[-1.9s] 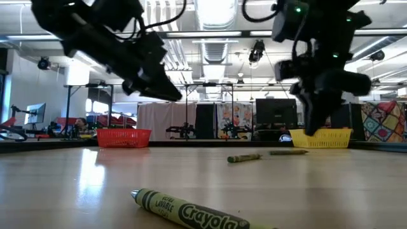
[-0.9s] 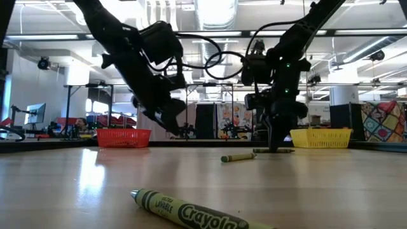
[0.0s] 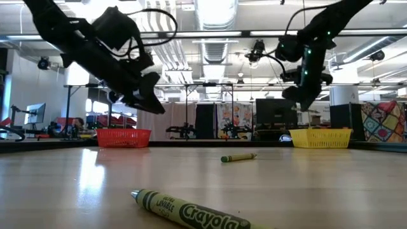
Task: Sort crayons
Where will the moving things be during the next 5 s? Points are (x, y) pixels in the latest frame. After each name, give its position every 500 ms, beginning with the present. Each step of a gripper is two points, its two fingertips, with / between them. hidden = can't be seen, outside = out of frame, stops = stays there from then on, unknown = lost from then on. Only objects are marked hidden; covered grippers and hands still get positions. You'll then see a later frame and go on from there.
dark-tipped crayon in yellow-green wrapper: (305, 110) (314, 124) hidden hidden hidden hidden hidden hidden hidden hidden hidden
robot's left gripper: (159, 113)/(163, 113) (155, 109)/(159, 108) (148, 104)/(153, 104) (165, 108)/(169, 107) (185, 81)/(185, 78) (184, 61)/(184, 57) (147, 55)/(147, 51) (142, 63)/(141, 59) (150, 85)/(150, 81) (169, 90)/(170, 87) (176, 110)/(179, 105)
robot's right gripper: (305, 109)/(305, 109) (316, 118)/(318, 115) (280, 119)/(282, 118) (265, 115)/(265, 114) (251, 126)/(251, 126) (260, 129)/(257, 128) (263, 134)/(261, 134) (243, 133)/(240, 132) (252, 162)/(246, 158) (244, 145)/(240, 142) (255, 161)/(251, 159)

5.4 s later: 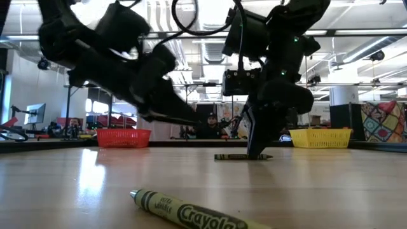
green Crayola crayon: (244, 157) (231, 140) (223, 132) (221, 127) (213, 127) (184, 125) hidden hidden hidden hidden hidden
green Crayola crayon: (211, 219) (245, 215) (262, 208) stops
robot's left gripper: (195, 122)/(198, 118) (210, 125)/(213, 122) (209, 127)/(210, 124) (210, 126)/(210, 125) (206, 129)/(206, 129) (168, 119)/(168, 119) (126, 118)/(126, 118) (126, 128)/(132, 127) (148, 93)/(153, 91) (168, 70)/(164, 63) (187, 99)/(163, 92)
robot's right gripper: (257, 165)/(257, 165) (238, 142)/(238, 142) (232, 133)/(232, 133) (232, 128)/(232, 128) (233, 128)/(234, 128) (267, 108)/(269, 108) (273, 121)/(275, 122) (280, 129)/(281, 129) (301, 158)/(303, 159) (292, 137)/(292, 139) (320, 97)/(319, 102)

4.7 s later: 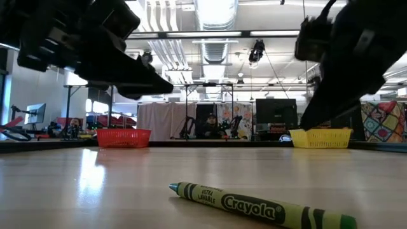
green Crayola crayon: (263, 208) (263, 208) (263, 208) (263, 206) (225, 194) (141, 171) (1, 134) hidden hidden hidden hidden
robot's left gripper: (169, 86)/(159, 78) (204, 115)/(175, 108) (234, 195)/(197, 205) (235, 210)/(225, 214) (229, 192)/(227, 193) (146, 165)/(144, 165) outside outside outside outside outside
robot's right gripper: (302, 124)/(301, 128) (338, 88)/(337, 95) (352, 125)/(349, 129) (354, 135)/(352, 138) (354, 135)/(351, 138) (344, 129)/(342, 131) (338, 126)/(337, 129) (324, 126)/(324, 129) (313, 123)/(314, 127) (305, 120)/(307, 123) (278, 100)/(280, 104)

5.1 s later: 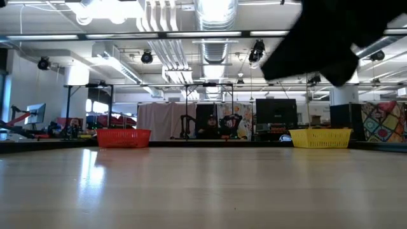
robot's left gripper: outside outside (121, 26)/(118, 22) (152, 48)/(152, 46) (138, 27)/(138, 25) (132, 47)/(131, 45) (140, 56)/(140, 54) (126, 52)/(125, 50) (116, 52)/(115, 49) (107, 36)/(105, 33) (105, 37)/(102, 33)
robot's right gripper: (265, 75)/(267, 80) outside (260, 19)/(261, 21) (283, 38)/(283, 40) (296, 26)/(296, 28) (289, 56)/(290, 58) (280, 53)/(281, 54) (293, 23)/(292, 25) (308, 25)/(307, 28) (316, 28)/(315, 31) (318, 35)/(317, 38)

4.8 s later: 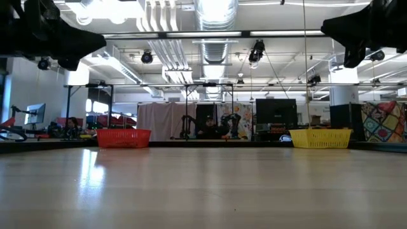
robot's left gripper: (106, 45)/(105, 41) (105, 38)/(103, 35) (107, 61)/(104, 57) (104, 64)/(101, 61) (107, 64)/(105, 61) (109, 72)/(108, 69) (111, 70)/(109, 67) (107, 48)/(106, 45) (107, 61)/(105, 57) (108, 68)/(107, 65) (109, 68)/(107, 65)
robot's right gripper: (318, 34)/(316, 37) (319, 33)/(317, 37) (316, 52)/(314, 54) (319, 66)/(318, 69) (325, 66)/(323, 68) (324, 76)/(322, 78) (313, 44)/(312, 46) (314, 49)/(313, 51) (314, 53)/(313, 55) stops

